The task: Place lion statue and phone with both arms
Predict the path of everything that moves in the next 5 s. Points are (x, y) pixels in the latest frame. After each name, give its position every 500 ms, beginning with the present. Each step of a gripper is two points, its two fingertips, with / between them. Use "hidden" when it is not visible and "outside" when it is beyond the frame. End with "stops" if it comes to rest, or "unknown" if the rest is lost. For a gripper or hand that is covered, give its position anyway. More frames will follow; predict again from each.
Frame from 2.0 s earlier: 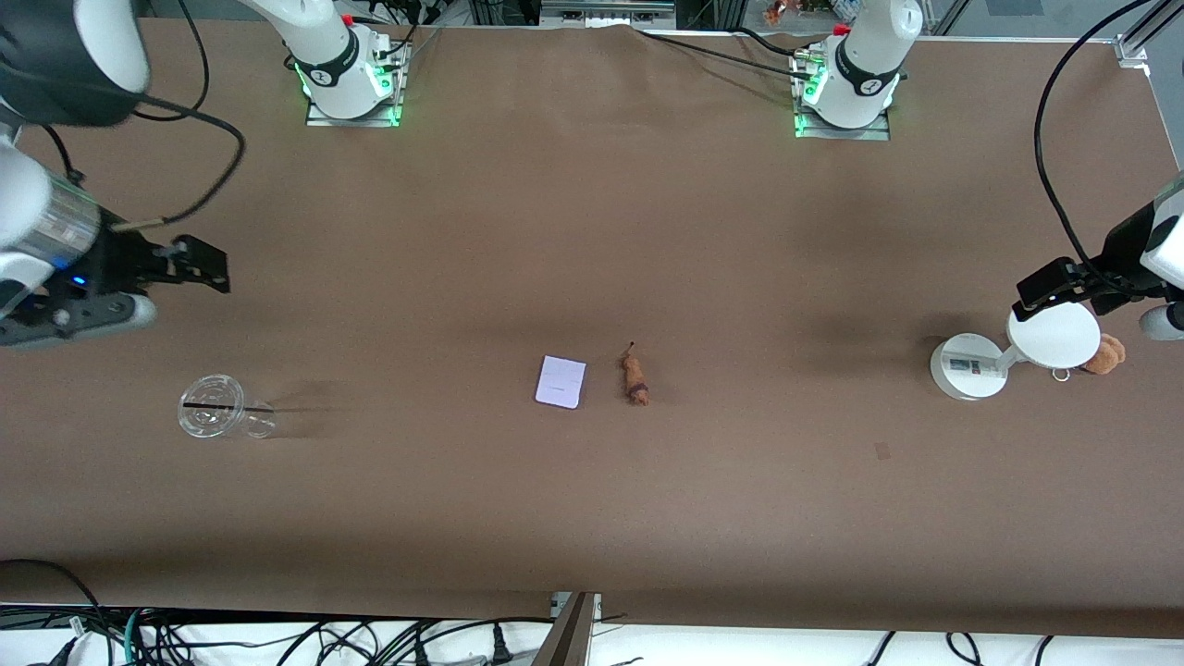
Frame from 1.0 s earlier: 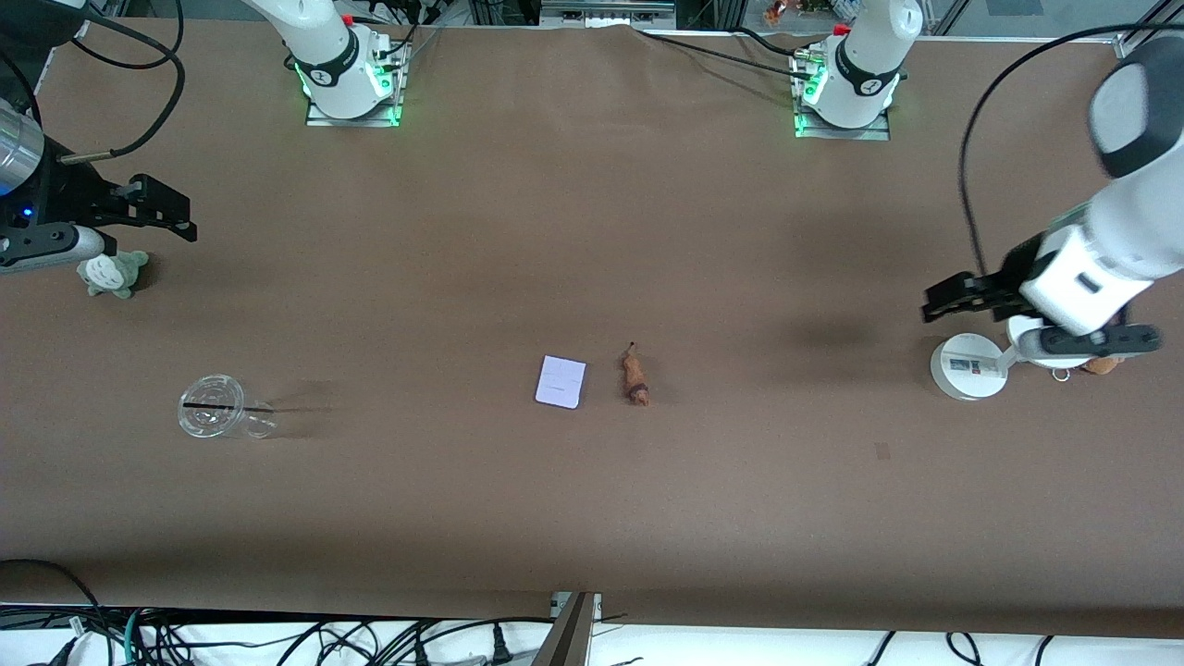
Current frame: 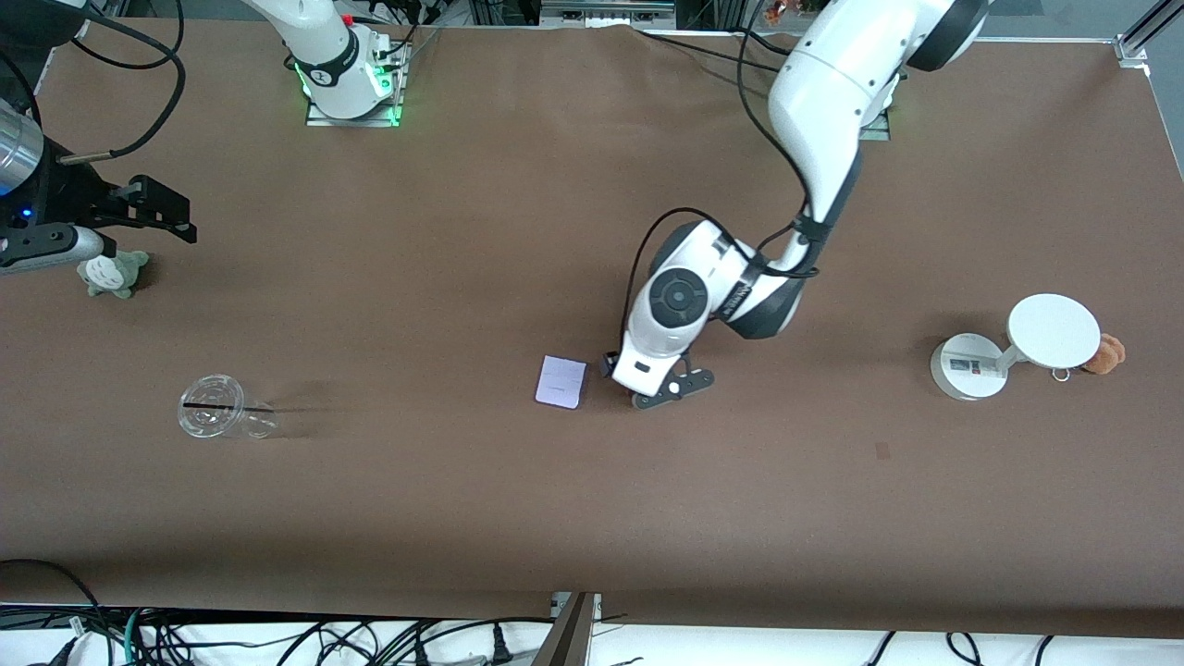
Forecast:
lavender folded phone: (561, 381) (561, 381) (561, 381) (561, 381) (561, 381) (561, 381) (561, 381) (561, 381) (560, 381) (559, 384) (484, 416)
robot's left gripper: (616, 370)/(663, 354) (618, 379)/(663, 362) (633, 379)/(650, 373) (705, 402)/(722, 395) (840, 431)/(860, 427) (911, 432)/(931, 432) (902, 432)/(920, 431) (860, 425)/(878, 423) stops
robot's right gripper: (118, 251)/(191, 237) (118, 251)/(191, 237) (134, 259)/(205, 245) (163, 276)/(231, 262) (242, 312)/(307, 304) (409, 365)/(464, 371) (504, 374)/(552, 386) (530, 379)/(577, 389) (539, 376)/(585, 385) (541, 379)/(580, 387) (467, 409)/(511, 411)

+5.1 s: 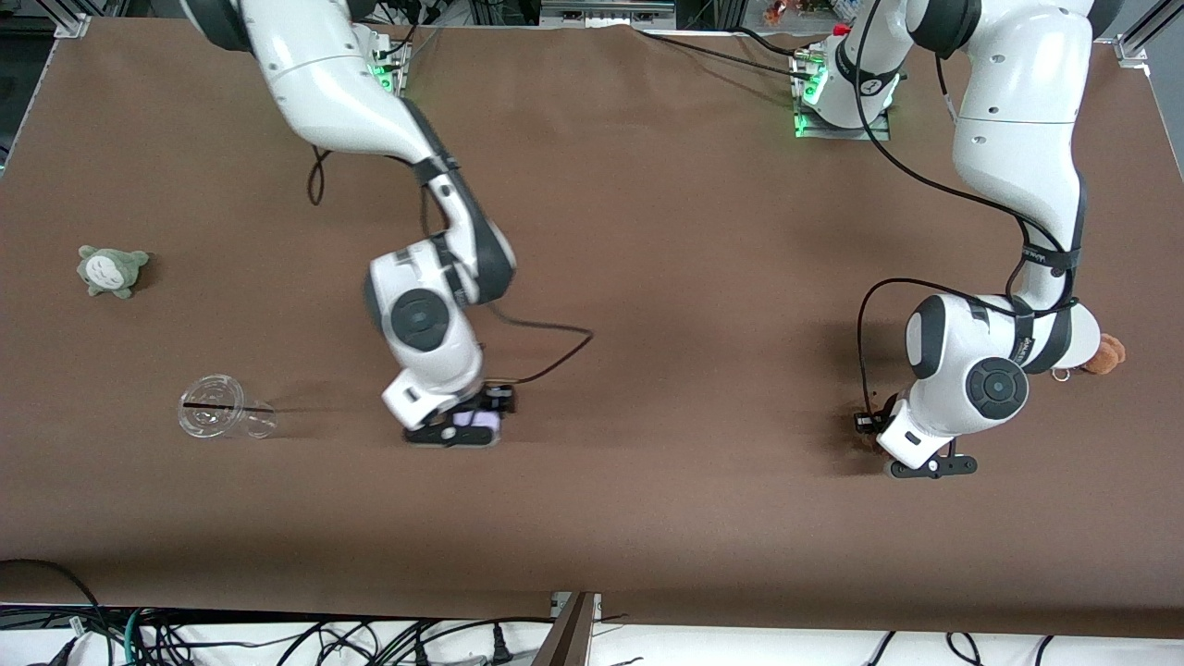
lavender folded phone: (475, 420) (375, 430) (334, 427) stops
robot's left gripper: (863, 428)/(882, 427) (865, 429)/(885, 427) (873, 433)/(910, 429) (912, 410)/(966, 408) (970, 346)/(1038, 345) (1008, 305)/(1084, 306) (1018, 280)/(1095, 283) (1026, 263)/(1103, 266) (1021, 266)/(1096, 262) (1010, 269)/(1081, 263) (1011, 276)/(1084, 270)
robot's right gripper: (451, 413)/(496, 414) (345, 429)/(390, 427) (304, 425)/(348, 422) (303, 425)/(347, 422) (301, 426)/(346, 423) (288, 440)/(342, 435) (242, 394)/(305, 388) (186, 324)/(257, 317) (180, 318)/(251, 311) (155, 289)/(230, 281) (129, 232)/(204, 225)

